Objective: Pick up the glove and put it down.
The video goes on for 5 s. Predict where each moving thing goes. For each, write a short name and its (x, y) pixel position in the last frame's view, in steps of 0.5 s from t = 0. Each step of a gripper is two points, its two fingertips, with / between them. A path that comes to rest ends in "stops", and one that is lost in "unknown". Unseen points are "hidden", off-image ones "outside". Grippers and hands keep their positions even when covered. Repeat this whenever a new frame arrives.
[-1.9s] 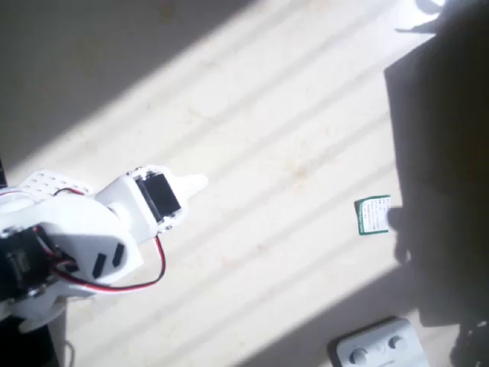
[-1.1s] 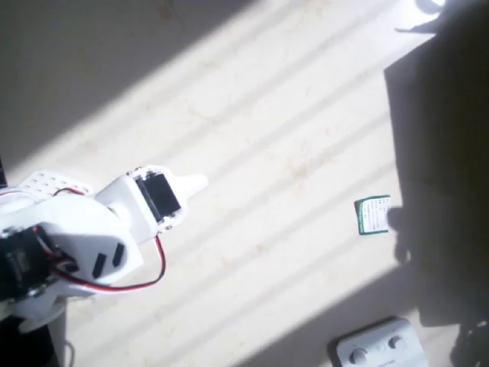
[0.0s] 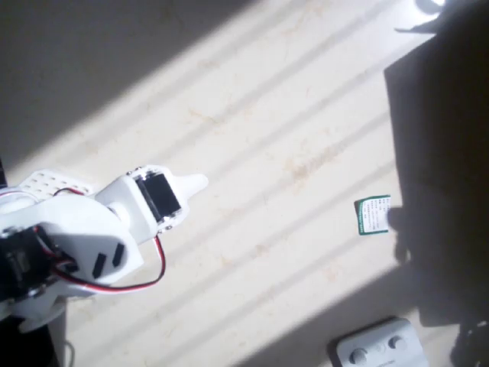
gripper: (199, 184)/(200, 184) (205, 183)/(205, 183) (228, 181)/(228, 181) (321, 73)/(322, 72) outside outside outside outside outside outside outside

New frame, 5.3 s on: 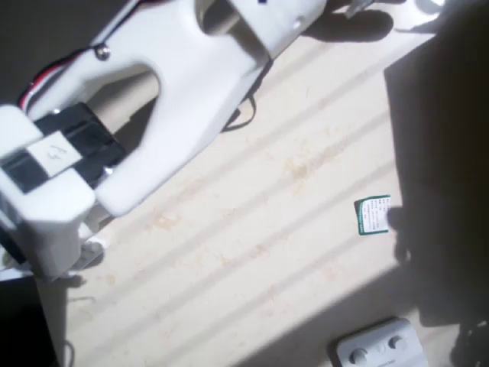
off-white knit glove: hidden hidden (468, 261) (425, 282) (410, 261) (416, 259) (423, 262) hidden hidden (426, 263) (426, 263)
gripper: outside (468, 115)/(470, 114) (462, 304)/(464, 304) (411, 319)/(412, 320) (378, 286)/(380, 286) (381, 282)/(382, 282) (380, 283)/(416, 283) (412, 260)/(458, 255) (389, 141)/(430, 121) (386, 133)/(424, 117) (386, 134)/(387, 133)

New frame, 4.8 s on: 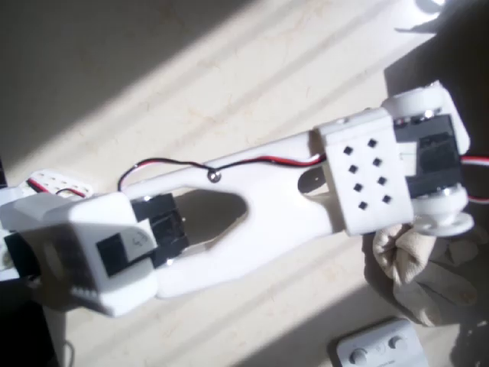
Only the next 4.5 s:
gripper: (386, 133)/(409, 123) (386, 133)/(387, 133) (395, 132)/(395, 132) (476, 135)/(476, 135) (312, 173)/(312, 173) (250, 183)/(251, 183) (245, 182)/(245, 182) (241, 183)/(241, 182) (198, 191)/(198, 191) (198, 191)/(199, 191)

